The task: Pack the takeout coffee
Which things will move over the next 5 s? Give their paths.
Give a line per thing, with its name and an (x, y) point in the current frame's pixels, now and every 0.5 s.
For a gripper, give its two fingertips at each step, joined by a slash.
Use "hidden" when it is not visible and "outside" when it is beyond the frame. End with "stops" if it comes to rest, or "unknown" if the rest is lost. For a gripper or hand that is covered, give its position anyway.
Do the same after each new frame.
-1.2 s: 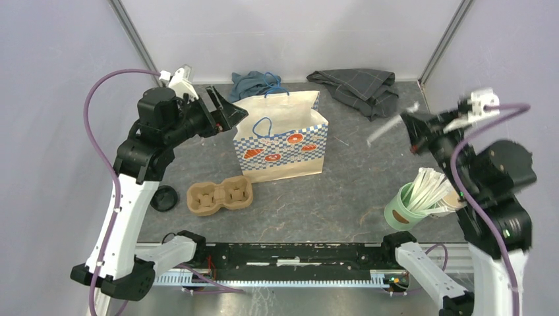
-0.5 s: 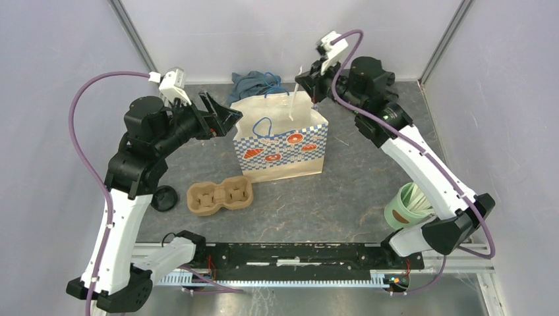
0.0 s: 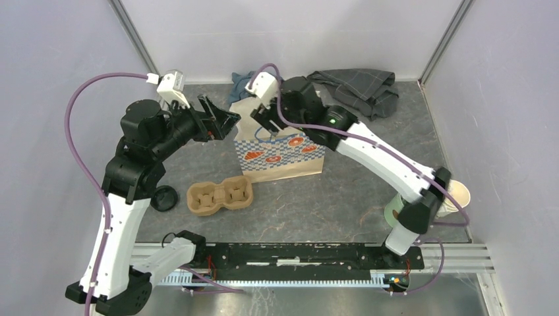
white wrapped straw: hidden (422, 189) hidden hidden hidden hidden hidden hidden (331, 82) (280, 96) hidden
robot's left gripper: (218, 115)/(239, 115) (218, 118)/(239, 117) (218, 120)/(239, 120) (219, 121)/(240, 121) (218, 121)/(239, 120) (218, 122)/(239, 122) (217, 122)/(239, 122) (218, 120)/(239, 118) (215, 119)/(236, 115) (207, 120)/(228, 116) (205, 120)/(228, 117)
robot's right gripper: (264, 117)/(278, 98) (370, 136)/(402, 133) (392, 173)/(416, 180) (403, 175)/(418, 179) (411, 172)/(420, 175) (416, 175)/(418, 176) (421, 170)/(421, 170) (430, 129)/(430, 129) (331, 65)/(331, 65) (279, 82)/(279, 82) (254, 110)/(270, 86)

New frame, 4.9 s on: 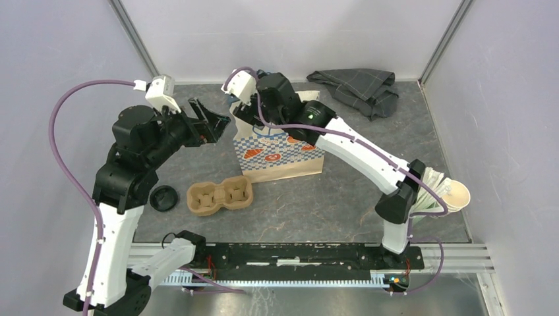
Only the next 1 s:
robot's left gripper: (205, 120)/(228, 117) (201, 109)/(224, 107) (186, 89)/(208, 94)
robot's right gripper: (253, 110)/(267, 87) (338, 95)/(373, 76) (397, 110)/(432, 96)

